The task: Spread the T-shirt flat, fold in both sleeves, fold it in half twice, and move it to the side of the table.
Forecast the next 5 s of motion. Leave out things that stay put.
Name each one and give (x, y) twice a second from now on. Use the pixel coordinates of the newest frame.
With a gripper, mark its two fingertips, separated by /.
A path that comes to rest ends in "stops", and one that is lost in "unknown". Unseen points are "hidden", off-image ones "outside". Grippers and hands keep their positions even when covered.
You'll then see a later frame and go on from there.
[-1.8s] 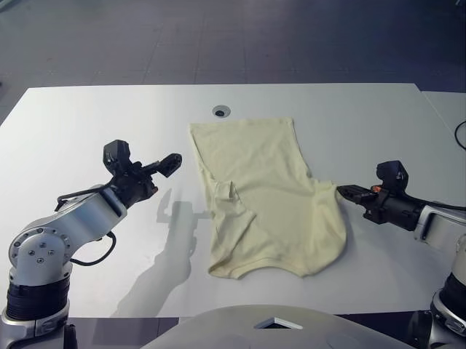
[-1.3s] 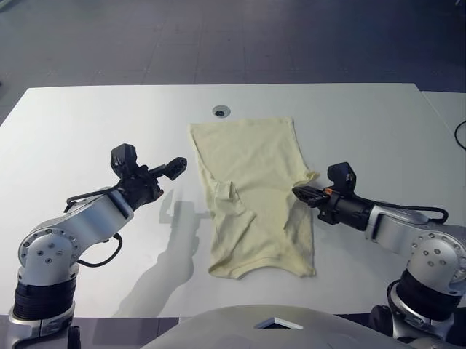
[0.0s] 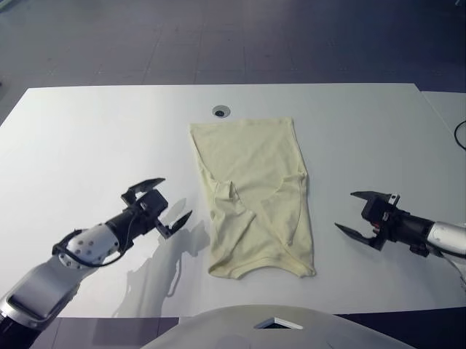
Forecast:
pale yellow T-shirt: (256, 195) (256, 195) (254, 195) (253, 196) (250, 195) (248, 203) (249, 212) (249, 196) (251, 184) (251, 178) (250, 172)
left gripper: (165, 179)/(192, 211) (216, 233)/(215, 276) (220, 239)/(216, 272) (219, 248)/(215, 266) (210, 256)/(208, 262) (204, 267)/(202, 272) (201, 274)/(200, 279) (205, 224)/(205, 228) (214, 168)/(213, 171) (215, 146)/(214, 149) (216, 138)/(215, 140)
right gripper: (350, 193)/(334, 223) (309, 230)/(320, 270) (295, 235)/(304, 269) (290, 247)/(297, 267) (285, 248)/(291, 257) (284, 256)/(289, 264) (291, 263)/(295, 273) (297, 214)/(298, 225) (289, 169)/(284, 176) (277, 150)/(274, 154) (271, 141)/(270, 143)

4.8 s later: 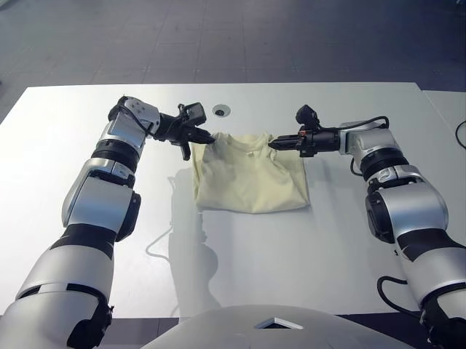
pale yellow T-shirt: (250, 174) (250, 171) (250, 169) (250, 169) (250, 169) (252, 177) (256, 191) (257, 196) (250, 192) (245, 187) (245, 185)
left gripper: (215, 139)/(214, 141) (217, 136)/(215, 138) (216, 136)/(214, 139) (197, 122)/(202, 132) (196, 136)/(210, 162) (193, 140)/(212, 176) (175, 121)/(198, 159) (186, 143)/(208, 181) (195, 138)/(210, 173) (196, 115)/(207, 154) (193, 116)/(205, 160)
right gripper: (269, 142)/(268, 145) (273, 139)/(272, 141) (276, 138)/(276, 140) (297, 123)/(287, 133) (299, 124)/(285, 147) (282, 139)/(274, 173) (266, 151)/(264, 194) (291, 137)/(283, 178) (282, 163)/(285, 202) (274, 164)/(277, 205) (283, 158)/(281, 204)

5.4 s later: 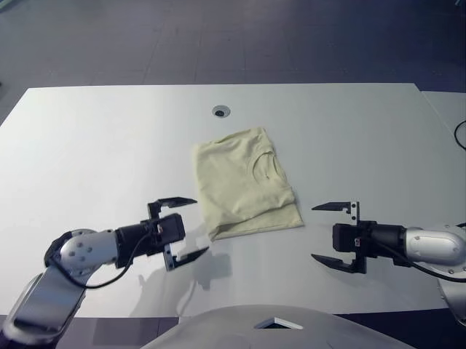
pale yellow T-shirt: (245, 185) (245, 185) (244, 186) (242, 187) (238, 191) (237, 194) (237, 195) (239, 216) (245, 233) (243, 214) (242, 204)
left gripper: (197, 201)/(209, 246) (215, 222)/(221, 263) (213, 224)/(217, 249) (211, 226)/(213, 235) (209, 234)/(210, 239) (208, 239)/(209, 244) (207, 241)/(208, 245) (197, 263)/(198, 269) (199, 270)/(201, 277) (191, 220)/(191, 225) (202, 180)/(203, 182)
right gripper: (312, 209)/(311, 254) (311, 207)/(315, 252) (299, 205)/(306, 246) (288, 203)/(297, 240) (277, 194)/(289, 227) (277, 202)/(288, 224) (280, 215)/(287, 223) (290, 245)/(295, 251) (298, 258)/(298, 268) (301, 210)/(291, 227) (286, 189)/(280, 197)

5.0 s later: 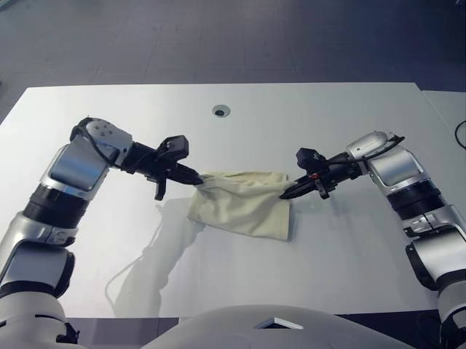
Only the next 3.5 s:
pale yellow T-shirt: (242, 204) (242, 197) (241, 191) (241, 191) (243, 188) (262, 172) (307, 160) (343, 151)
left gripper: (202, 180)/(203, 182) (202, 150)/(206, 157) (191, 121)/(205, 131) (152, 101)/(193, 114) (156, 105)/(198, 116) (153, 103)/(196, 113) (129, 107)/(181, 109) (111, 110)/(169, 106)
right gripper: (286, 189)/(280, 197) (284, 179)/(280, 187) (274, 161)/(270, 172) (239, 132)/(231, 155) (241, 163)/(235, 188) (274, 155)/(257, 178) (332, 138)/(296, 147) (379, 124)/(327, 123)

